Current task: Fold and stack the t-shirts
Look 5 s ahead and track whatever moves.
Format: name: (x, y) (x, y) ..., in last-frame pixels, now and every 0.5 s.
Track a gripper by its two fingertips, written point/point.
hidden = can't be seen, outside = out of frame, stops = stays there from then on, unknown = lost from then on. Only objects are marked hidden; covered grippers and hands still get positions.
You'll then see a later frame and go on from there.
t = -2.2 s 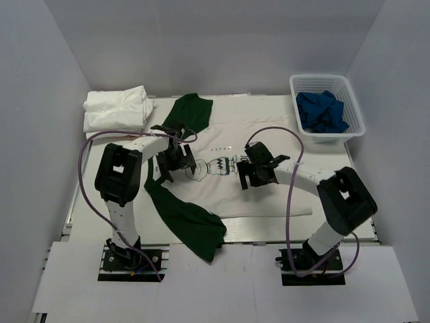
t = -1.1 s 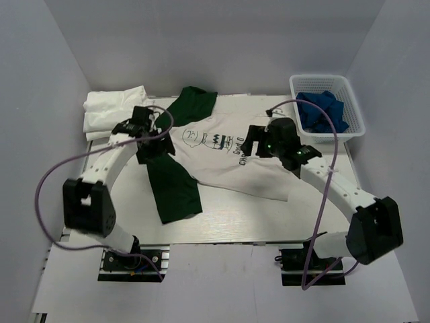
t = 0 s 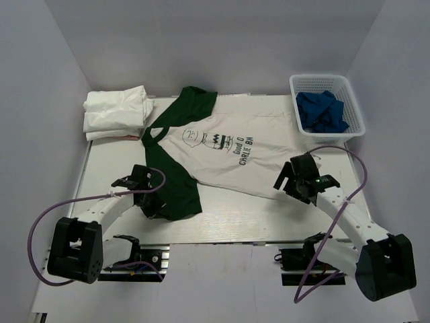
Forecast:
white t-shirt with green sleeves: (218, 153) (218, 155) (217, 159) (218, 158) (220, 155) (221, 147) (221, 144) (221, 144) (220, 146) (218, 154) (217, 169)
robot's left gripper: (168, 216)/(168, 216) (167, 222)/(167, 222) (167, 233)/(167, 233) (169, 239)/(169, 239) (180, 175)/(180, 175) (189, 129)/(189, 129) (185, 118)/(185, 118) (185, 114)/(185, 114) (173, 134)/(188, 124) (169, 164)/(183, 153) (153, 214)/(170, 200)
robot's right gripper: (277, 186)/(296, 196) (275, 197)/(291, 205) (285, 199)/(287, 200) (289, 215)/(289, 215) (285, 198)/(285, 198) (286, 168)/(286, 168) (290, 161)/(290, 162) (293, 160)/(297, 163) (276, 157)/(294, 166) (266, 173)/(284, 180) (270, 200)/(289, 207)

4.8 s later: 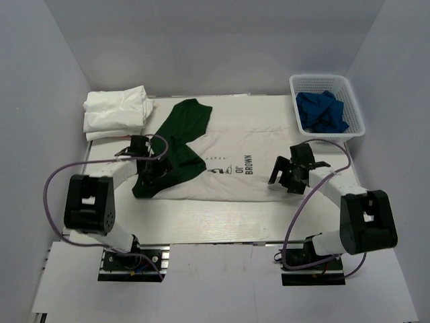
white t-shirt with green sleeves: (216, 159) (218, 183) (218, 183) (219, 180) (220, 178) stops
robot's left gripper: (161, 185)/(177, 173) (156, 199)/(172, 185) (179, 190)/(195, 178) (197, 153)/(213, 143) (202, 143)/(218, 135) (184, 159)/(202, 153) (191, 163)/(208, 156) (207, 144)/(222, 137) (194, 154)/(212, 148) (202, 174)/(218, 169) (209, 146)/(225, 144)
robot's right gripper: (270, 183)/(288, 191) (270, 193)/(289, 199) (270, 188)/(290, 194) (272, 183)/(292, 189) (273, 179)/(294, 185) (272, 179)/(292, 183) (273, 177)/(293, 182) (275, 175)/(295, 180) (272, 171)/(291, 176) (269, 175)/(288, 180) (270, 174)/(289, 179)

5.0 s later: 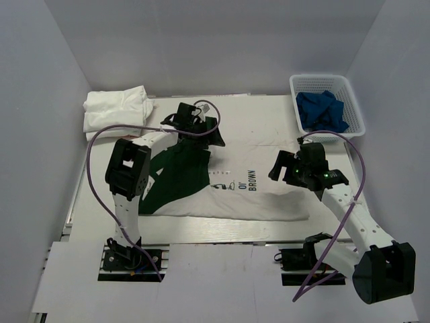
white t-shirt with green sleeves: (220, 175) (220, 175) (220, 175) (219, 174) (214, 168) (214, 167) (214, 166) (214, 167) (213, 169) (214, 176) (214, 182)
robot's left gripper: (209, 148)/(224, 145) (187, 102)/(205, 100) (178, 114)/(191, 113) (179, 118)/(179, 118) (154, 113)/(154, 113) (165, 107)/(165, 107) (169, 108)/(169, 108) (171, 116)/(171, 116) (167, 126)/(167, 126) (156, 149)/(156, 149) (156, 180)/(156, 180)
robot's right gripper: (270, 174)/(289, 179) (280, 159)/(301, 165) (279, 153)/(300, 159) (278, 151)/(298, 156) (272, 137)/(291, 142) (260, 118)/(278, 123) (259, 121)/(276, 124) (270, 125)/(270, 125) (278, 123)/(278, 123) (287, 138)/(287, 138) (288, 152)/(290, 152)

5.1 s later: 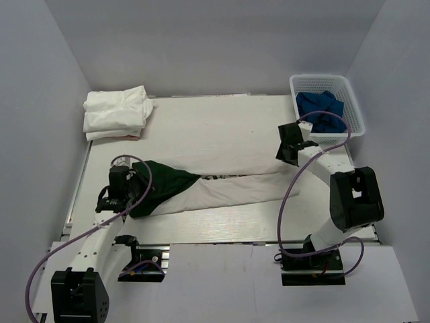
robot's left gripper: (156, 187)/(158, 185) (151, 182)/(166, 170) (170, 179)/(183, 170) (187, 199)/(199, 195) (162, 172)/(181, 164) (177, 183)/(195, 176) (190, 201)/(208, 195) (208, 187)/(226, 184) (168, 205)/(187, 193) (170, 202)/(190, 193) (166, 207)/(185, 197)
robot's right gripper: (284, 157)/(296, 161) (272, 149)/(293, 154) (265, 154)/(285, 157) (265, 153)/(285, 156) (264, 153)/(284, 155) (262, 153)/(282, 155) (262, 156)/(282, 158) (256, 158)/(275, 159) (244, 172)/(261, 170) (246, 173)/(264, 172) (250, 168)/(269, 168)

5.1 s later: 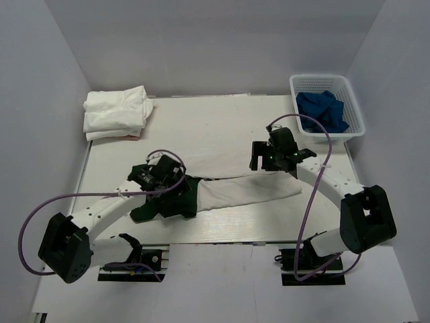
white t-shirt with green sleeves: (215, 185) (216, 182) (224, 167) (237, 161) (234, 161) (234, 161) (234, 161) (234, 161) (234, 160) (232, 147) (232, 137)
robot's left gripper: (167, 200)/(187, 190) (160, 193)/(178, 182) (185, 145)/(203, 138) (223, 108)/(233, 101) (219, 104)/(230, 96) (207, 99)/(223, 96) (194, 226)/(212, 220) (209, 224)/(219, 222) (213, 222)/(213, 222) (222, 179)/(222, 179) (217, 143)/(217, 143)
robot's right gripper: (251, 165)/(270, 166) (252, 169)/(271, 169) (244, 190)/(262, 189) (224, 228)/(231, 220) (215, 213)/(225, 201) (248, 200)/(268, 198) (259, 221)/(279, 223) (261, 224)/(269, 225) (263, 222)/(263, 222) (259, 181)/(259, 181) (258, 143)/(258, 143)

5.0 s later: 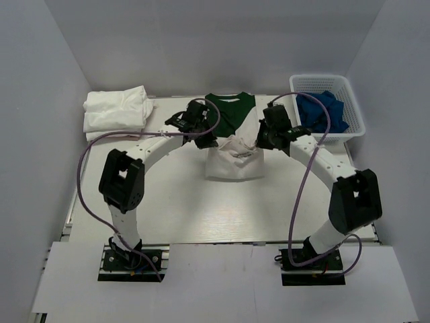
white t-shirt with green sleeves: (232, 137) (232, 135) (232, 134) (232, 134) (232, 134) (232, 134) (232, 134) (229, 152) (226, 167) (224, 167) (221, 161)
robot's left gripper: (217, 145)/(217, 145) (214, 131)/(214, 131) (201, 137)/(217, 129) (192, 164)/(209, 156) (194, 167)/(211, 160) (204, 169)/(213, 166) (209, 169)/(209, 169) (204, 182)/(204, 182) (200, 176)/(200, 176) (196, 150)/(196, 150) (194, 140)/(194, 140)
robot's right gripper: (258, 143)/(258, 143) (254, 132)/(254, 132) (242, 130)/(260, 133) (227, 127)/(242, 129) (242, 121)/(259, 125) (252, 165)/(269, 170) (256, 170)/(260, 171) (261, 179)/(261, 179) (266, 180)/(266, 180) (259, 153)/(259, 153) (252, 141)/(252, 141)

